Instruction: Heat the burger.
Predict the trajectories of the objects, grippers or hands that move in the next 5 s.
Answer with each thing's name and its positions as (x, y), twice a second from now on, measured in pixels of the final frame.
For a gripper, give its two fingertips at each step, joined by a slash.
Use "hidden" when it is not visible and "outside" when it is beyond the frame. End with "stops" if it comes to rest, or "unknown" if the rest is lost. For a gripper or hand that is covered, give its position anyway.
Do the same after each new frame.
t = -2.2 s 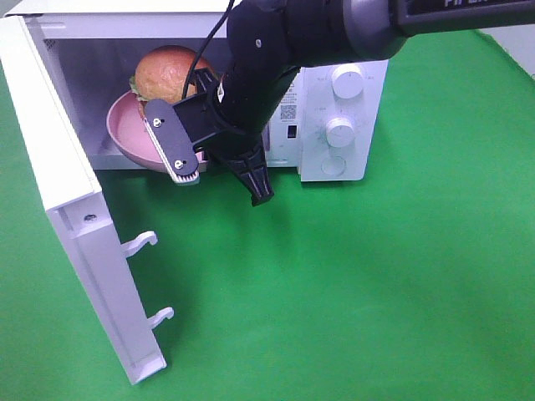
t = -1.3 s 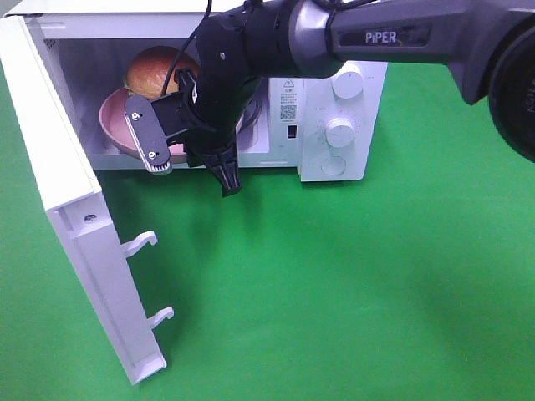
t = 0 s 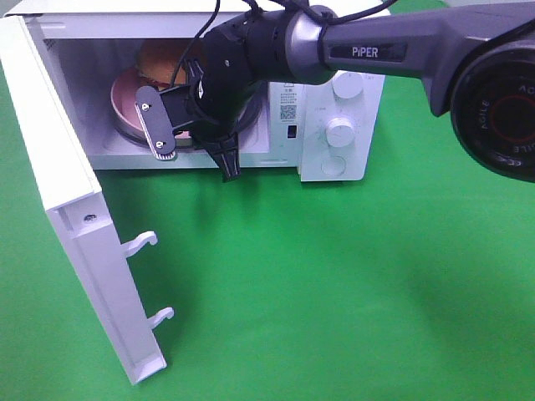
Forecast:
pink plate: (177, 99) (173, 104) (173, 110) stops
burger: (174, 68) (170, 72) (169, 78) stops
right gripper: (191, 122)/(194, 137) (188, 125)/(190, 140) (184, 122)/(187, 141) (182, 99)/(190, 146) (191, 98)/(199, 161) (201, 103)/(210, 176) (216, 111)/(226, 193) (238, 108)/(248, 199) (267, 115)/(259, 204) (346, 147)/(318, 233) (439, 184)/(390, 267)

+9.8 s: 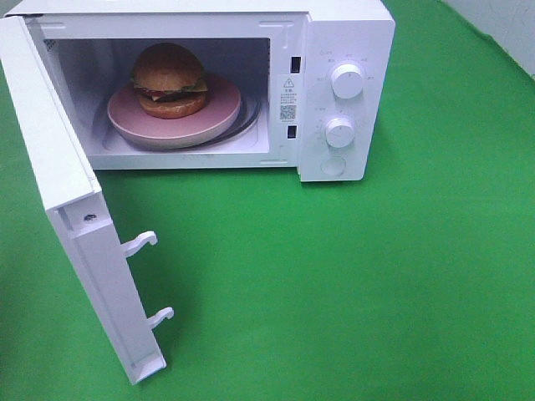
white microwave door: (75, 192) (75, 192) (75, 192) (90, 186) (130, 162) (160, 127) (165, 108) (165, 102) stops
left gripper: outside outside outside (31, 151)/(35, 162) (101, 147)/(105, 156) (164, 116)/(169, 124) (209, 92)/(216, 99) (244, 81)/(252, 86) (251, 110)/(259, 114) (236, 175)/(244, 179) (195, 227)/(203, 229)

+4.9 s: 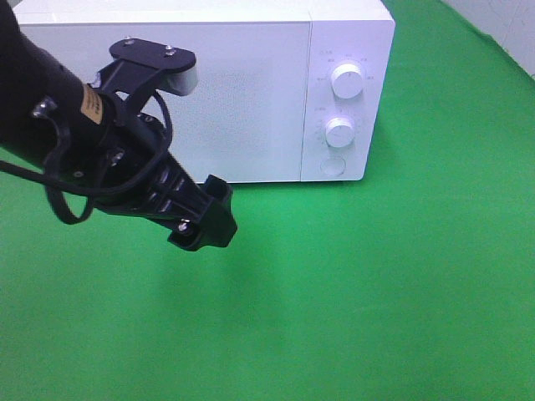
left gripper: (225, 227)/(232, 231) (77, 226)/(84, 221) outside outside outside outside outside outside outside outside outside

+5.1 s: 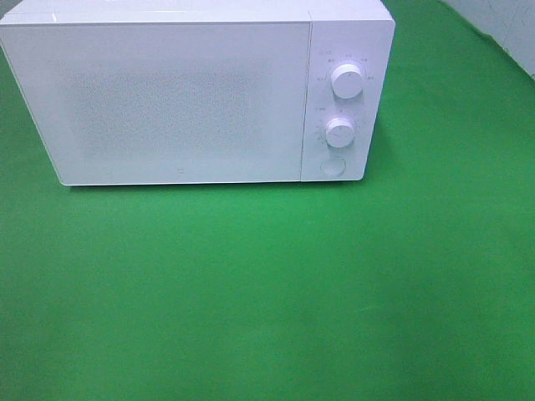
right gripper: outside outside outside (447, 127)/(519, 127) (369, 159)/(447, 158) (324, 133)/(401, 132) (324, 114)/(396, 114) (311, 124)/(378, 124) (309, 122)/(374, 122) (310, 125)/(372, 125) (308, 125)/(369, 125)

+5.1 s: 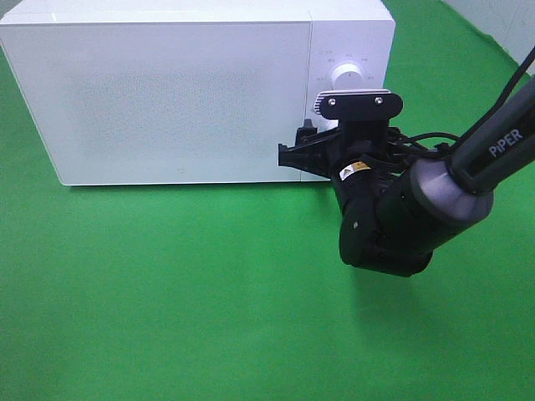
right gripper: (308, 125)/(369, 125) (312, 129)/(362, 129) (324, 130)/(354, 130) (325, 128)/(353, 134) (331, 121)/(347, 142) (340, 118)/(338, 146) (344, 119)/(334, 145) (344, 119)/(334, 145) (339, 114)/(329, 152) (333, 109)/(323, 160) (329, 105)/(320, 165)

